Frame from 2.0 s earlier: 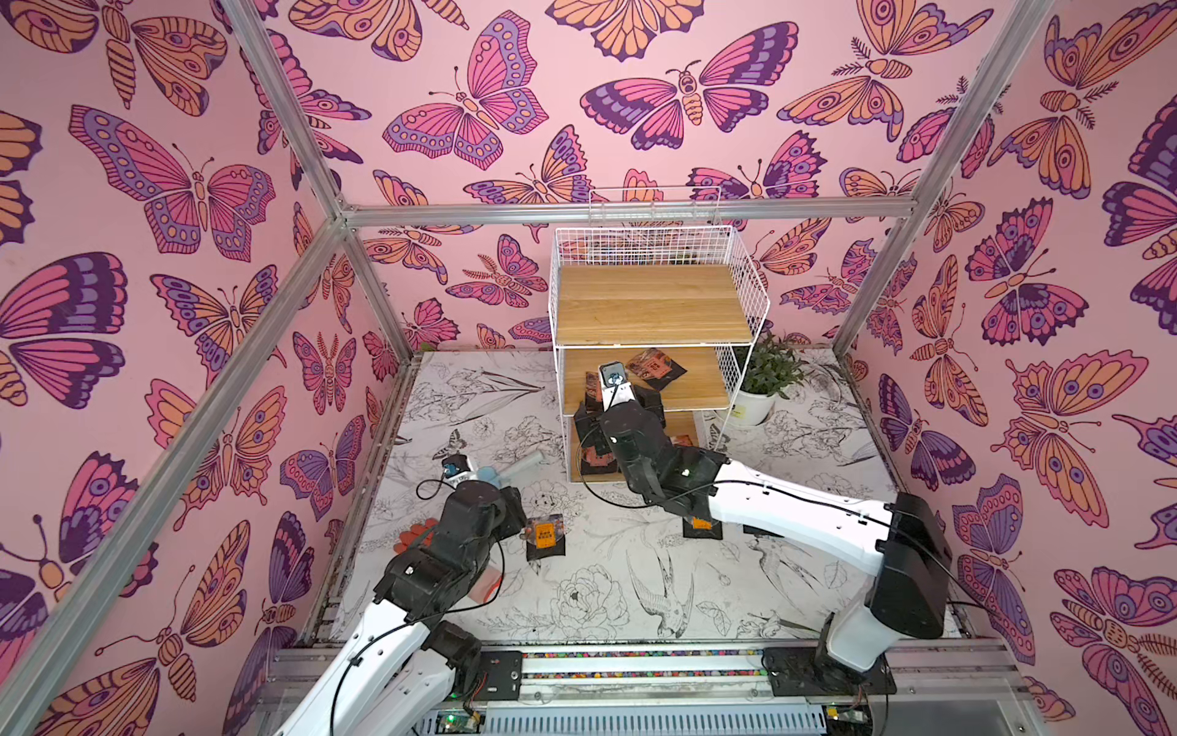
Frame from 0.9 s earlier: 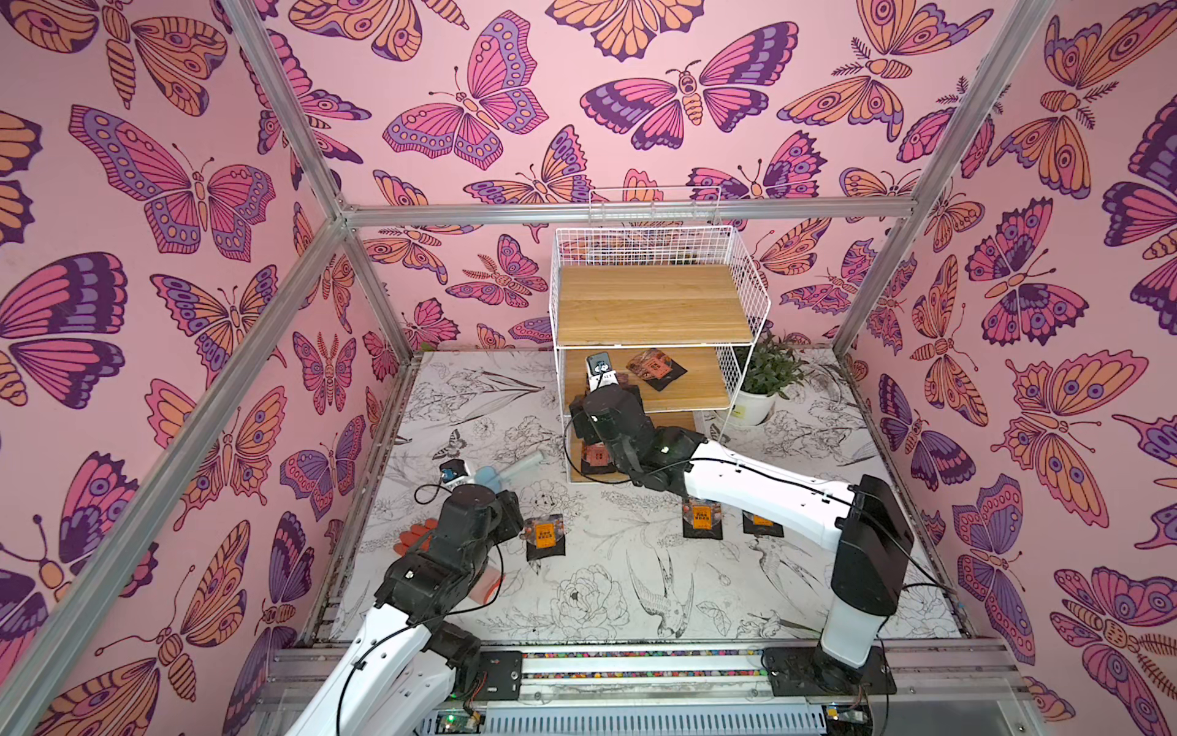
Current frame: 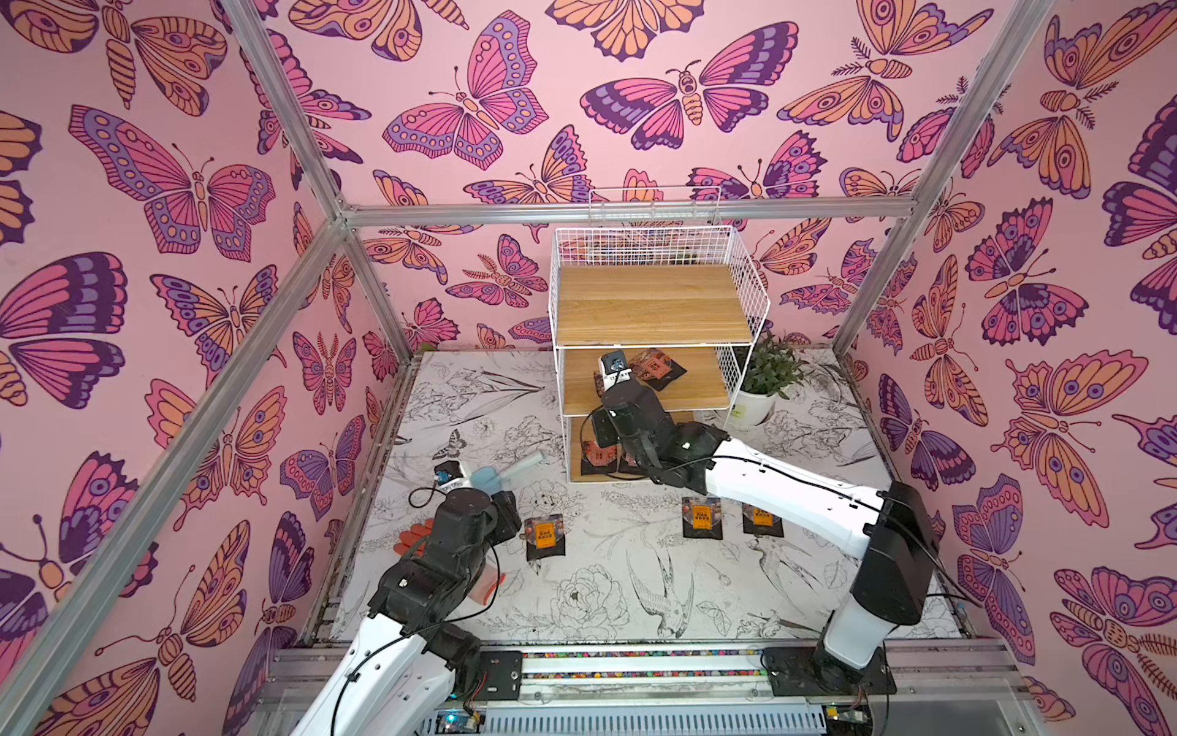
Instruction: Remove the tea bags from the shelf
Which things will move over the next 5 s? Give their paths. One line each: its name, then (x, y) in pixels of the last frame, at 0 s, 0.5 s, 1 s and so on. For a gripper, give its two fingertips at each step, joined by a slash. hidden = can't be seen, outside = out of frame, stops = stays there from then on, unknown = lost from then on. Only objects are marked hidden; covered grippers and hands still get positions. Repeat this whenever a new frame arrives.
black and red tea bag: (611, 388) (622, 412) hidden hidden hidden hidden (603, 535) stops
robot's left gripper: (483, 507)/(512, 494) (481, 509)/(510, 497) (476, 510)/(505, 497) (478, 506)/(509, 494) (475, 507)/(506, 495) (474, 508)/(506, 496) (475, 509)/(507, 496) (476, 509)/(507, 496) (477, 509)/(508, 497) (509, 497)/(539, 486) (539, 468)/(571, 459)
robot's right gripper: (604, 400)/(605, 400) (617, 425)/(619, 424) (625, 497)/(627, 496) (601, 536)/(602, 535) (592, 541)/(594, 540) (583, 543)/(605, 531) (614, 533)/(639, 527) (601, 540)/(626, 536) (594, 543)/(618, 540) (632, 492)/(660, 487) (671, 457)/(703, 448)

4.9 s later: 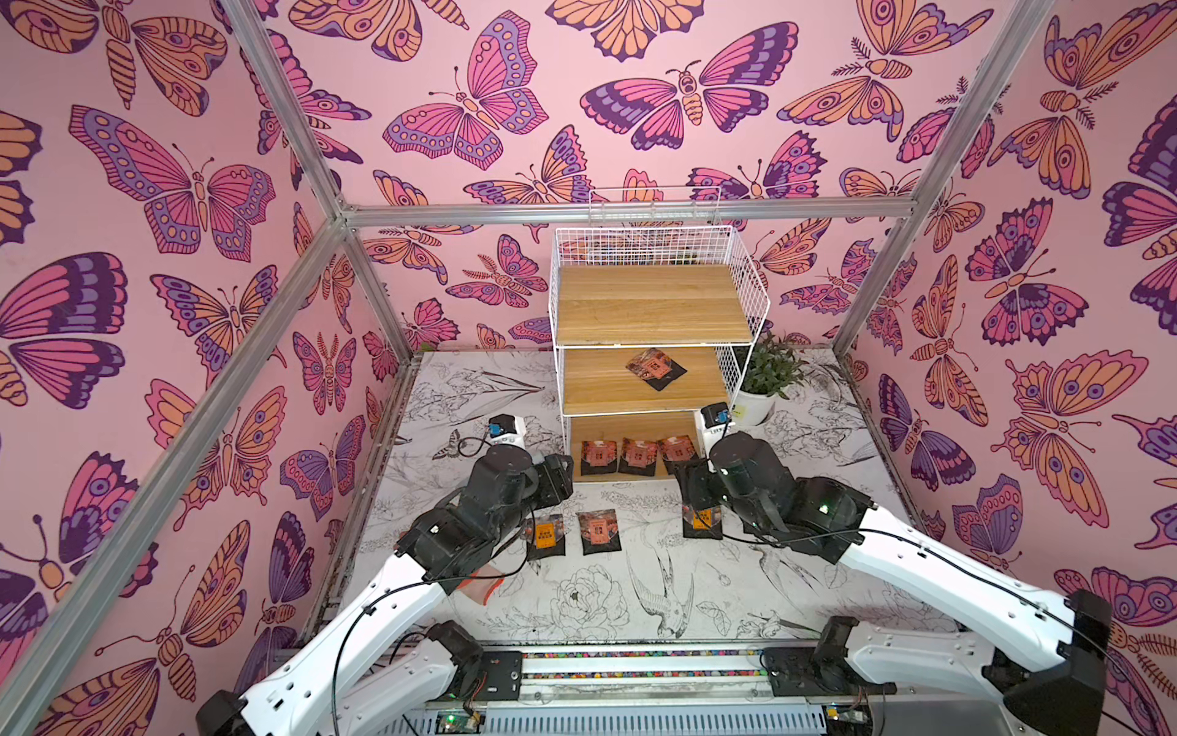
robot's left gripper: (539, 468)/(571, 459) (532, 469)/(564, 459) (526, 474)/(557, 463) (519, 476)/(550, 465) (517, 481)/(547, 469) (513, 485)/(544, 473) (507, 488)/(537, 476) stops
robot's right gripper: (672, 466)/(704, 457) (643, 411)/(672, 401) (664, 376)/(667, 375) (650, 375)/(651, 375) (643, 405)/(645, 404) (650, 409)/(651, 408) (648, 398)/(649, 396) (654, 379)/(654, 377) (646, 364)/(646, 362) (654, 347)/(655, 346) (657, 365)/(657, 363)

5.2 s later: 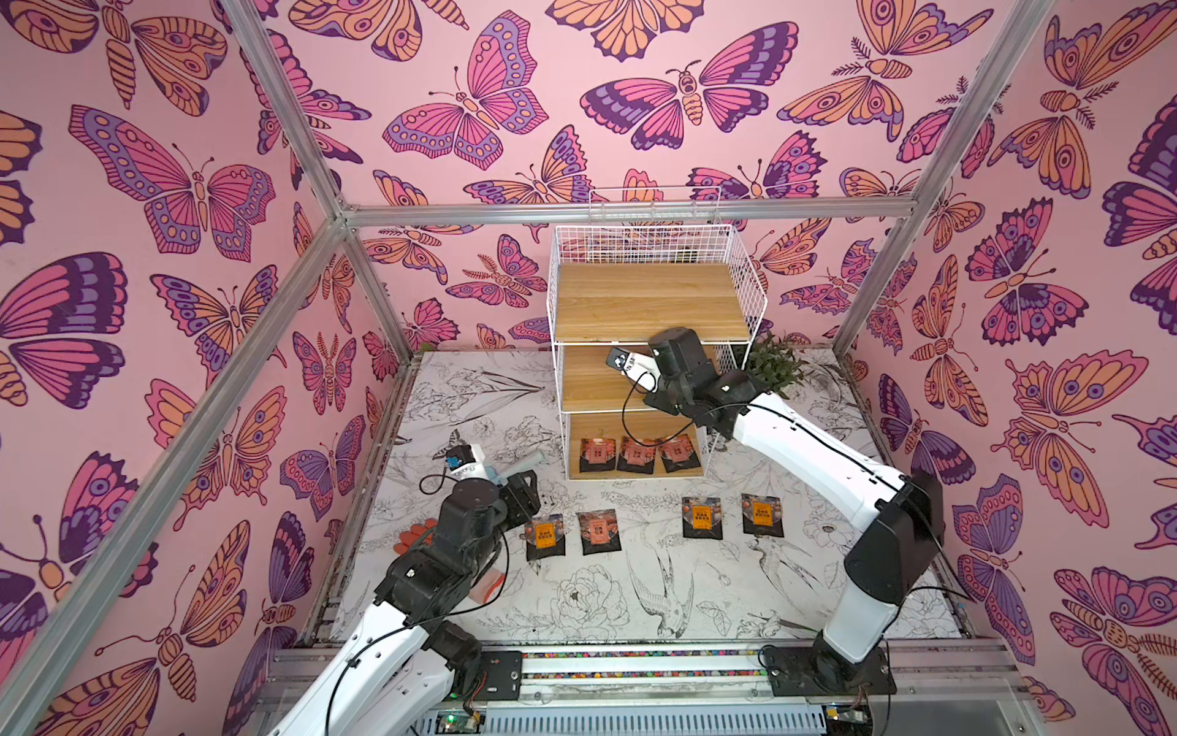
robot's left gripper: (503, 486)/(533, 473) (504, 487)/(533, 473) (504, 486)/(533, 473) (505, 487)/(535, 473) (533, 468)/(572, 460) (589, 413)/(644, 412) (625, 404)/(680, 410) (628, 394)/(682, 403) (629, 392)/(683, 402) (633, 396)/(679, 404) (640, 397)/(648, 397)
robot's right gripper: (654, 372)/(655, 370) (648, 386)/(649, 385) (645, 394)/(646, 392) (645, 394)/(646, 393) (686, 427)/(687, 426) (746, 437)/(780, 429) stops

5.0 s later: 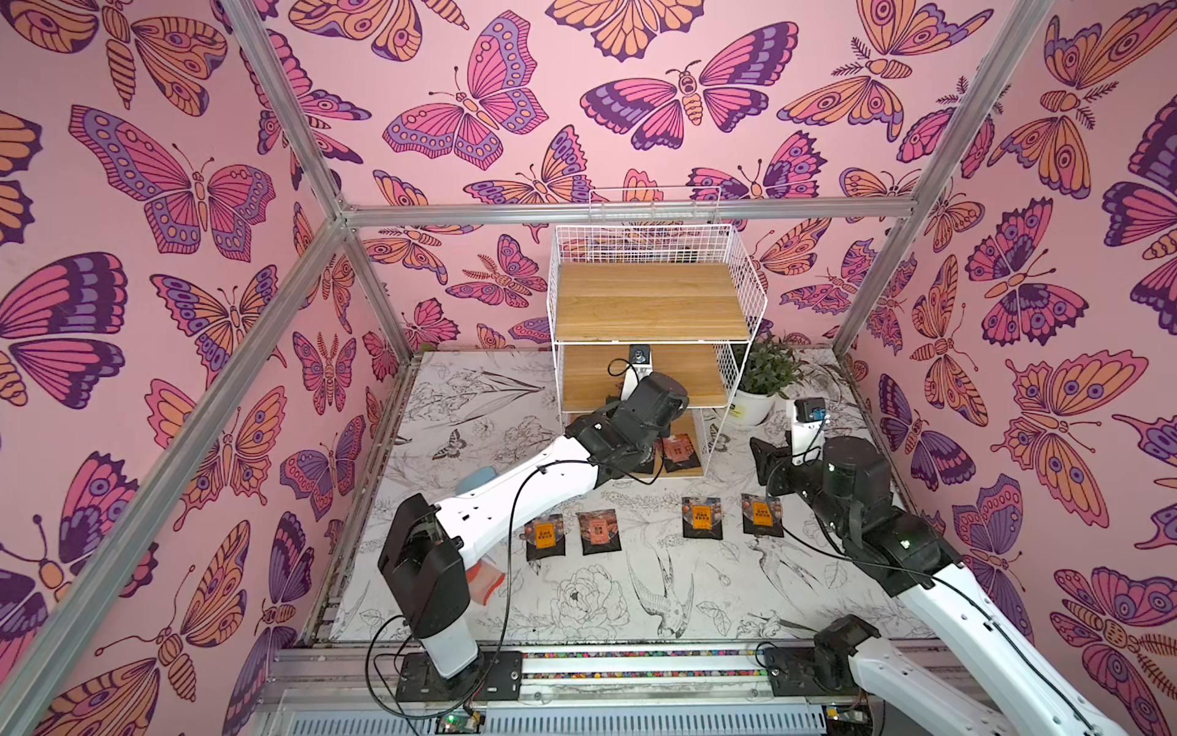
black and red tea bag: hidden hidden (644, 420) hidden hidden hidden hidden (644, 524) stops
robot's left gripper: (640, 397)/(648, 397) (646, 405)/(648, 405) (644, 441)/(646, 441) (646, 518)/(648, 519) (642, 526)/(644, 527) (639, 529)/(654, 533) (626, 519)/(651, 524) (633, 522)/(649, 525) (641, 523)/(656, 526) (633, 503)/(657, 507) (543, 513)/(573, 511)
robot's right gripper: (751, 441)/(784, 435) (752, 440)/(785, 434) (754, 440)/(787, 434) (756, 441)/(789, 436) (759, 440)/(793, 436) (761, 440)/(795, 436) (759, 440)/(793, 436) (759, 441)/(792, 436) (758, 441)/(791, 436) (757, 445)/(789, 440) (679, 498)/(706, 486)

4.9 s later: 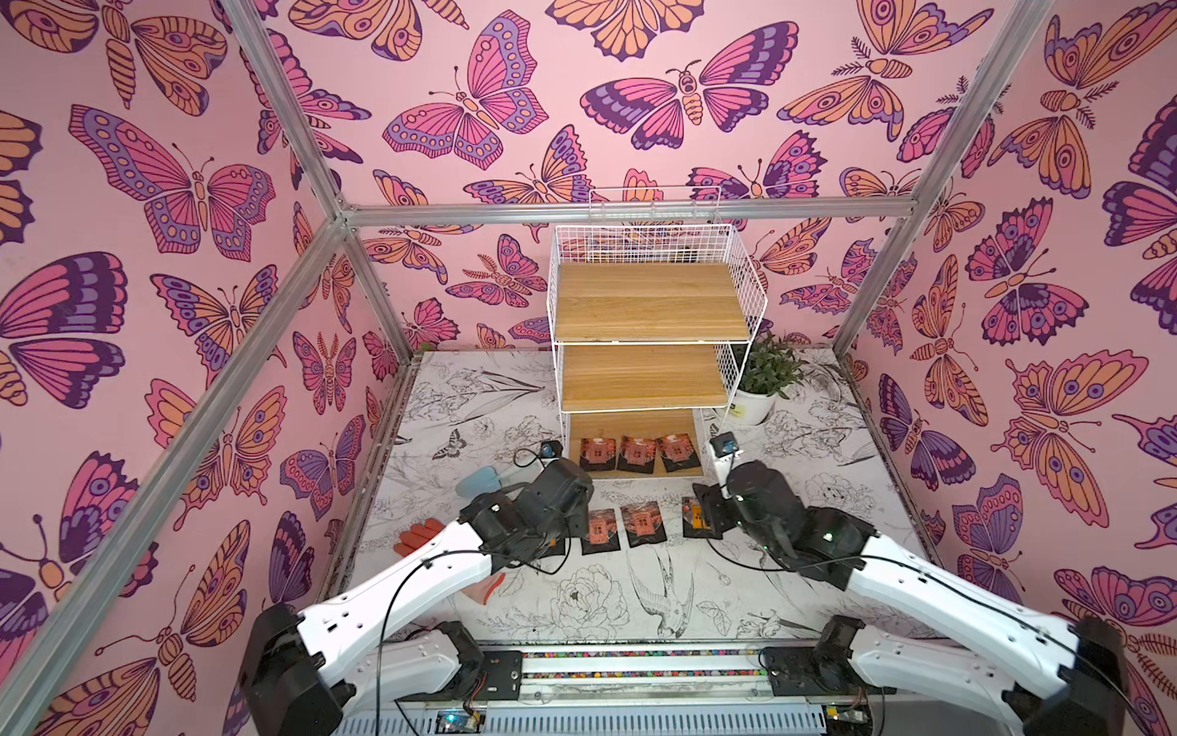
robot's left gripper: (557, 507)/(586, 507) (525, 533)/(555, 529) (518, 535)/(548, 529) stops
robot's right gripper: (694, 487)/(722, 475) (636, 488)/(664, 479) (628, 472)/(658, 465) (621, 466)/(654, 461) (618, 460)/(652, 459) (613, 456)/(649, 456) (618, 457)/(651, 458) (618, 457)/(649, 458) (622, 459)/(644, 461) (630, 459)/(631, 459) (630, 464)/(631, 464)

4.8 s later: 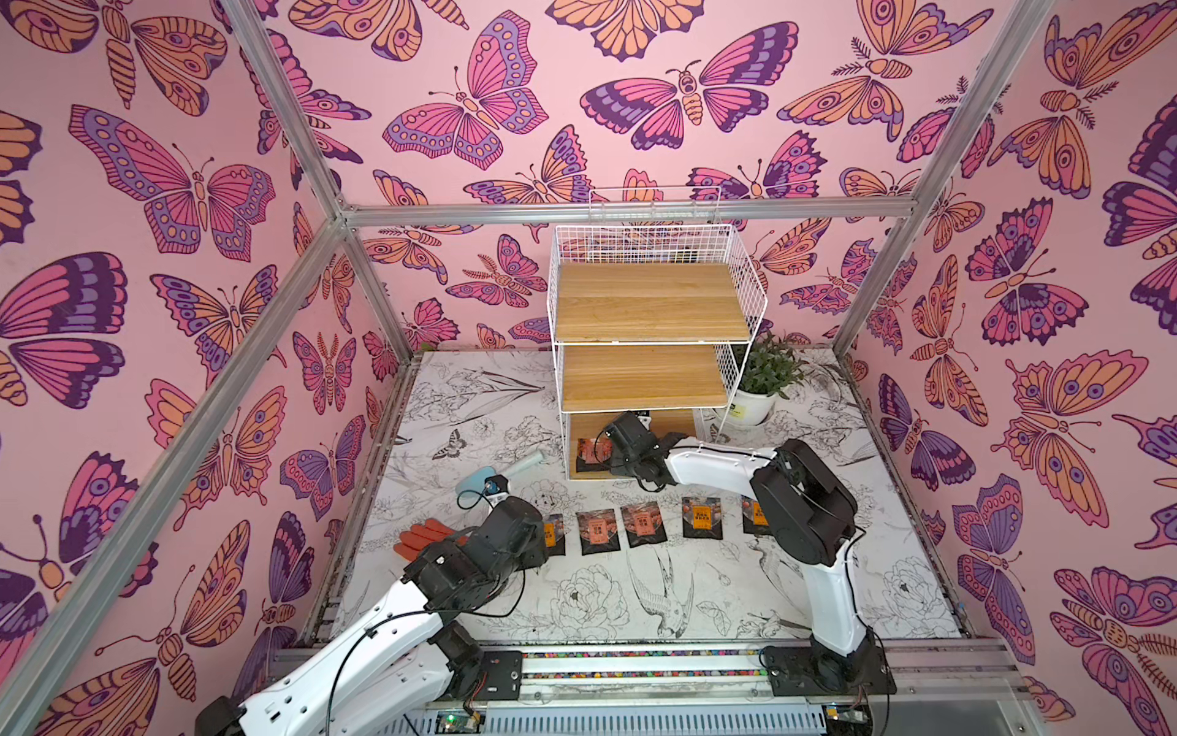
robot's left gripper: (512, 538)/(542, 531) (511, 538)/(542, 531) (511, 538)/(541, 531) (511, 537)/(542, 531) (512, 536)/(543, 530) (513, 536)/(543, 530) (512, 535)/(542, 529) (512, 534)/(542, 528) (512, 533)/(542, 527) (538, 520)/(569, 519) (549, 516)/(579, 517)
robot's right gripper: (626, 460)/(628, 460) (634, 468)/(638, 468) (625, 473)/(654, 470) (618, 463)/(656, 457) (622, 464)/(660, 459) (620, 462)/(647, 461) (626, 461)/(627, 461) (624, 462)/(626, 462) (635, 486)/(637, 486) (714, 532)/(718, 533) (757, 555)/(760, 556)

